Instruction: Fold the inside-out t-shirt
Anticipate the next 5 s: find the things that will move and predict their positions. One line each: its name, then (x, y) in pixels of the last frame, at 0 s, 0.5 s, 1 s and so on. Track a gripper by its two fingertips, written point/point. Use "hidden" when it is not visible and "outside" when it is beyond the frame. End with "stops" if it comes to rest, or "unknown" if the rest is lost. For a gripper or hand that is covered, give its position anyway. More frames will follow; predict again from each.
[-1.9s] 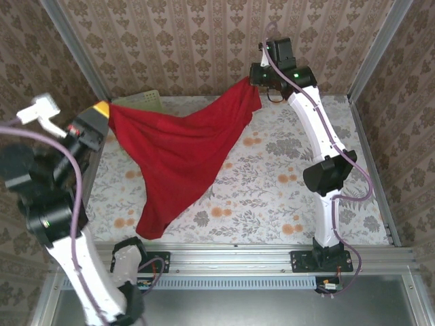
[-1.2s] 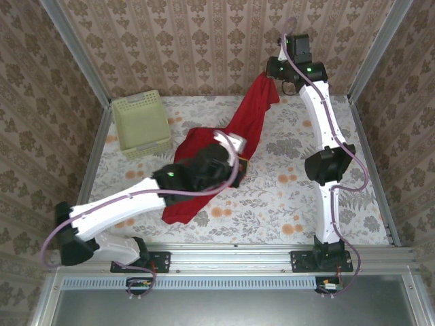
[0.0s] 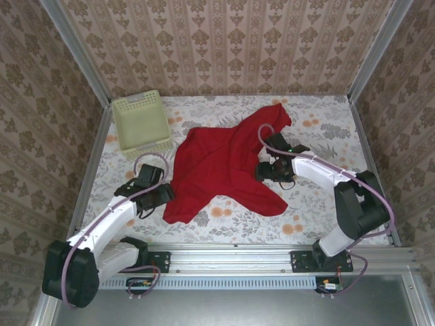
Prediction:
red t-shirt: (228, 164) (228, 164) (228, 164) (229, 162) (239, 160) (252, 160) (255, 162) (258, 164) (254, 158) (244, 152) (242, 160)
robot's left gripper: (154, 200)/(168, 194) (165, 205)/(171, 202) (173, 179)/(173, 179) (163, 166)/(163, 166) (162, 136)/(162, 136) (188, 139)/(191, 138) (191, 156)/(200, 155) (199, 163)/(204, 163) (182, 132)/(182, 132) (166, 158)/(166, 158) (148, 171)/(148, 171)
robot's right gripper: (260, 176)/(279, 177) (269, 184)/(270, 184) (286, 169)/(291, 171) (258, 186)/(268, 187) (299, 160)/(300, 160) (321, 168)/(321, 169) (322, 173)/(323, 173) (323, 174)/(323, 174) (328, 157)/(329, 157) (286, 170)/(287, 170) (285, 182)/(299, 185)

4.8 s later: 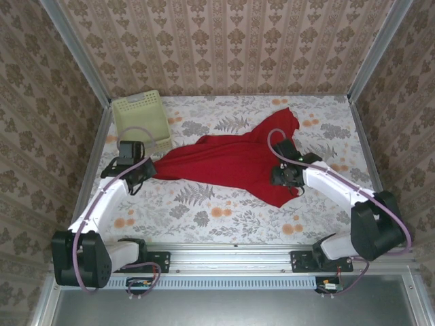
red t-shirt: (243, 159) (242, 161) (241, 161) (241, 161) (251, 161) (256, 164) (256, 166) (253, 177) (249, 177) stops
robot's left gripper: (148, 170)/(148, 170) (149, 172)/(149, 172) (150, 171)/(150, 171) (150, 172)/(150, 172) (151, 169)/(151, 169) (144, 157)/(144, 157) (146, 151)/(146, 151) (151, 169)/(151, 169) (146, 169)/(146, 169) stops
robot's right gripper: (276, 179)/(289, 179) (279, 187)/(292, 190) (289, 172)/(303, 178) (286, 166)/(294, 170) (303, 155)/(303, 155) (330, 140)/(330, 140) (331, 131)/(332, 131) (289, 140)/(302, 142) (296, 184)/(307, 188) (285, 199)/(296, 205) (288, 205)/(299, 212)

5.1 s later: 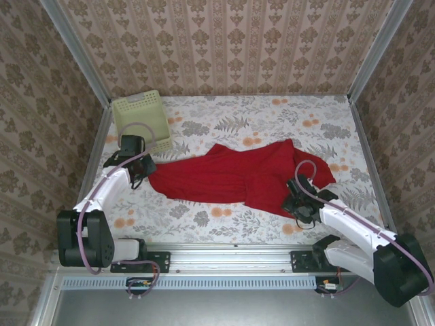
red t-shirt: (249, 177) (249, 176) (256, 176) (267, 177) (260, 143) (266, 79) (248, 116) (246, 143) (249, 159) (249, 162) (248, 163)
robot's left gripper: (147, 169)/(147, 169) (147, 168)/(147, 168) (145, 156)/(145, 156) (141, 145)/(141, 145) (164, 95)/(164, 95) (140, 19)/(140, 19) (166, 130)/(166, 130) (172, 188)/(172, 188) (164, 201)/(164, 201) (148, 192)/(162, 184) (190, 168)/(205, 166)
robot's right gripper: (287, 206)/(298, 213) (292, 211)/(295, 213) (322, 167)/(323, 167) (388, 142)/(389, 142) (345, 75)/(346, 75) (394, 6)/(394, 6) (317, 124)/(317, 124) (312, 188)/(312, 189) (326, 207)/(326, 208) (328, 183)/(346, 204) (281, 160)/(303, 170)

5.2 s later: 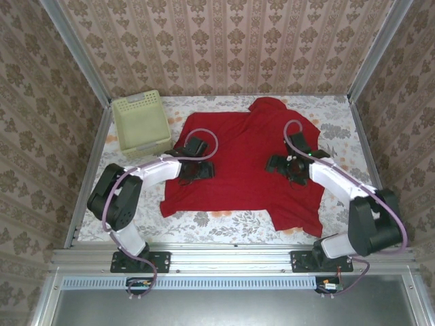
red t-shirt: (248, 164) (249, 167) (251, 172) (251, 172) (251, 172) (256, 175) (258, 179) (259, 181) (260, 182) (260, 183) (262, 189)
robot's left gripper: (196, 175)/(210, 173) (205, 192)/(220, 191) (192, 147)/(209, 144) (186, 128)/(200, 128) (181, 127)/(192, 127) (185, 131)/(190, 131) (186, 130)/(186, 130) (193, 145)/(193, 145) (200, 147)/(200, 147) (198, 142)/(198, 142) (186, 156)/(186, 156)
robot's right gripper: (270, 168)/(292, 177) (281, 187)/(302, 199) (286, 158)/(309, 170) (270, 125)/(291, 132) (280, 140)/(298, 150) (290, 146)/(307, 159) (300, 154)/(316, 168) (282, 118)/(299, 124) (275, 115)/(288, 117) (281, 121)/(282, 121) (309, 131)/(310, 131)

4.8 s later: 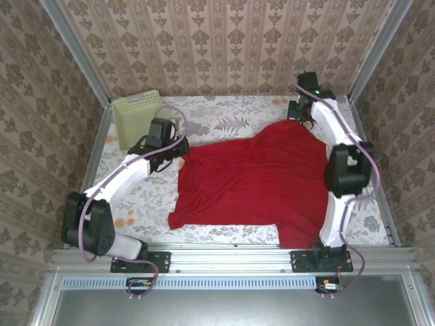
red t-shirt: (261, 183) (262, 196) (263, 198) (263, 198) (263, 198) (263, 198) (263, 198) (263, 198) (263, 198) (262, 193) (261, 183)
robot's left gripper: (187, 145)/(187, 145) (186, 191)/(189, 190) (183, 180)/(194, 179) (180, 188)/(192, 190) (169, 188)/(178, 187) (174, 187)/(185, 186) (173, 182)/(173, 182) (173, 187)/(173, 187) (173, 185)/(173, 185) (175, 183)/(175, 183) (171, 146)/(171, 146)
robot's right gripper: (297, 116)/(298, 116) (311, 194)/(312, 194) (312, 188)/(314, 189) (315, 188)/(315, 188) (319, 188)/(320, 189) (320, 187)/(320, 187) (318, 187)/(322, 190) (324, 176)/(330, 182) (316, 187)/(322, 194) (319, 189)/(320, 190) (335, 143)/(336, 143)

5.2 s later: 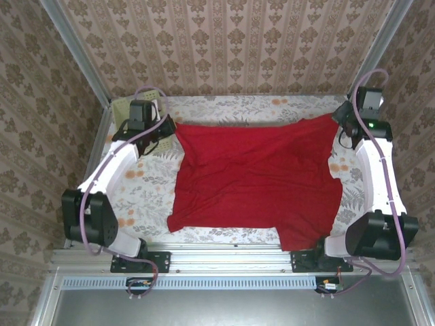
red t-shirt: (261, 179) (260, 177) (260, 175) (260, 175) (259, 175) (258, 174) (254, 170) (246, 161) (247, 160) (247, 158) (244, 157)
robot's left gripper: (173, 125)/(173, 125) (178, 104)/(178, 104) (179, 121)/(189, 119) (190, 122)/(201, 121) (197, 118)/(201, 118) (198, 116)/(198, 116) (184, 101)/(184, 101) (181, 94)/(181, 94) (177, 103)/(177, 103) (169, 96)/(169, 96) (171, 98)/(171, 98)
robot's right gripper: (345, 115)/(346, 115) (343, 103)/(343, 104) (332, 103)/(332, 103) (331, 101)/(331, 101) (326, 104)/(327, 104) (323, 107)/(324, 107) (319, 95)/(320, 95) (313, 86)/(314, 86) (305, 75)/(305, 75) (305, 71)/(306, 71) (301, 82)/(301, 82)

